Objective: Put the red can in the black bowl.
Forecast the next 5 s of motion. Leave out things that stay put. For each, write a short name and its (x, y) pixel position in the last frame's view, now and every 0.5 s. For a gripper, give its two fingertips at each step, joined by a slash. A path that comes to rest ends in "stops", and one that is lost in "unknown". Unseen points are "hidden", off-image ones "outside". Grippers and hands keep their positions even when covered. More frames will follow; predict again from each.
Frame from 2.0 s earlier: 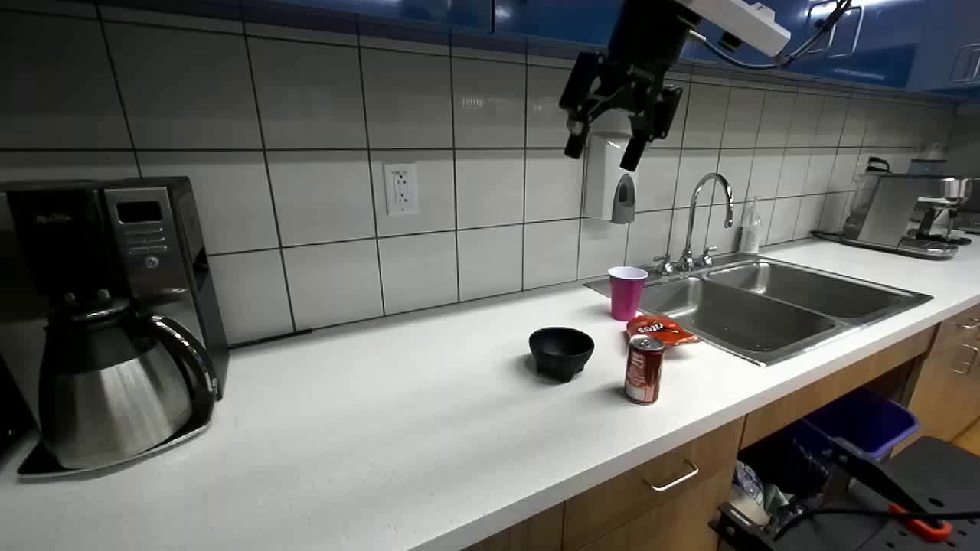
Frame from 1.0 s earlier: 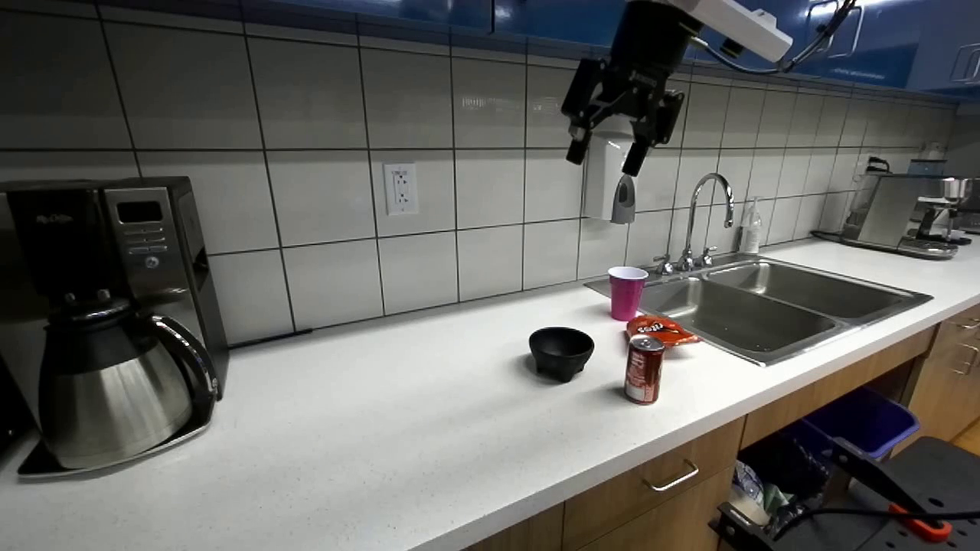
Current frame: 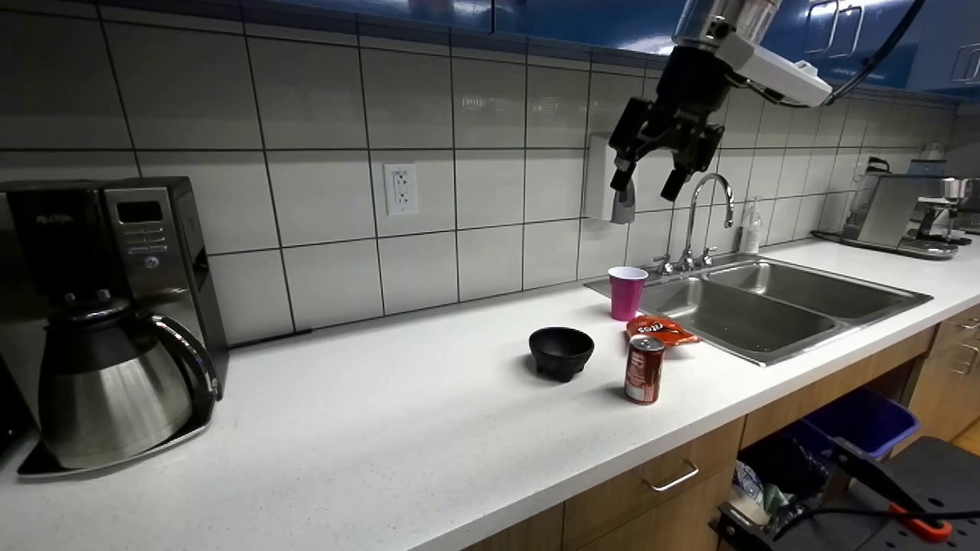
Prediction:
gripper: (664, 197)/(619, 191) (679, 208)/(637, 204) (687, 225)/(646, 224) (691, 245)/(650, 246) (693, 268)/(652, 271) (689, 283)/(648, 288) (681, 299)/(640, 306) (670, 315)/(631, 323) (668, 331)/(628, 339) (670, 342)/(630, 351) (671, 352)/(631, 361)

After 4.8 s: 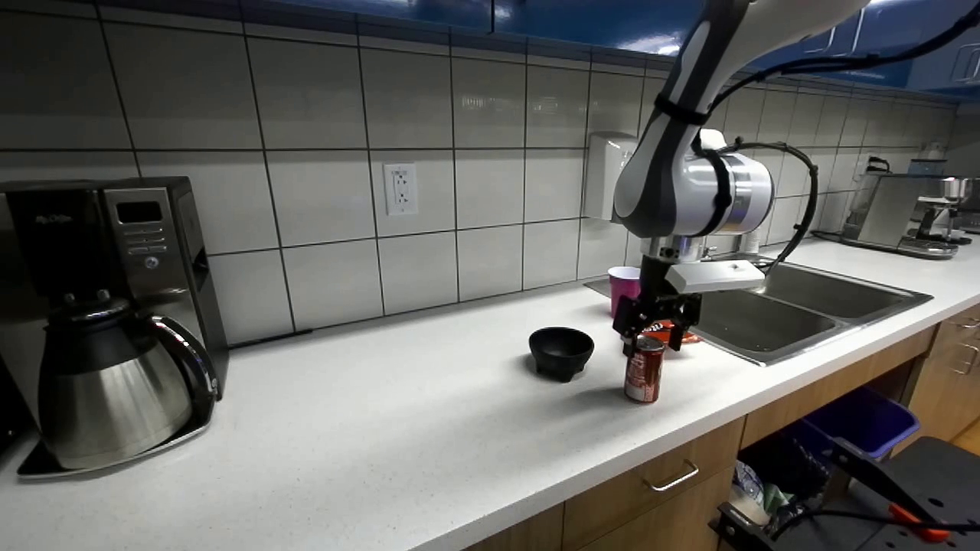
red can: (643, 369) (643, 369) (643, 369) (643, 368) (641, 358) (635, 327) (628, 300) (610, 301) (592, 302) (575, 304) (571, 313)
gripper: (671, 348)/(631, 357) (671, 356)/(631, 365) (667, 361)/(627, 369) (657, 368)/(629, 374) (656, 363)/(629, 369) (649, 327)/(622, 331) (643, 301)/(616, 304) (624, 292)/(597, 296) (604, 296)/(576, 300) (589, 304)/(560, 307) (586, 311)/(557, 315)

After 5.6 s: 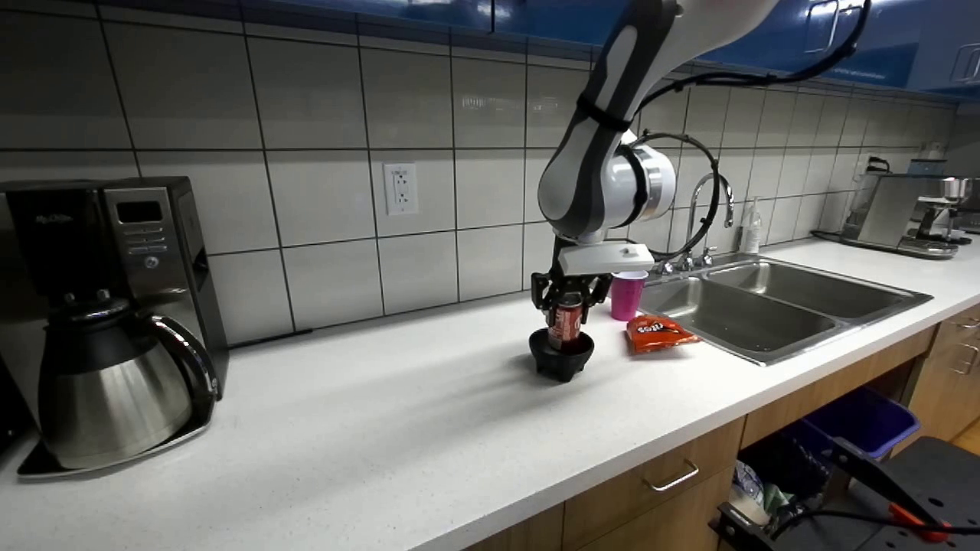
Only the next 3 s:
gripper: (579, 321)/(550, 326) (581, 330)/(552, 334) (583, 337)/(554, 342) (587, 332)/(548, 339) (587, 319)/(544, 325) (586, 294)/(544, 298) (601, 278)/(556, 281)

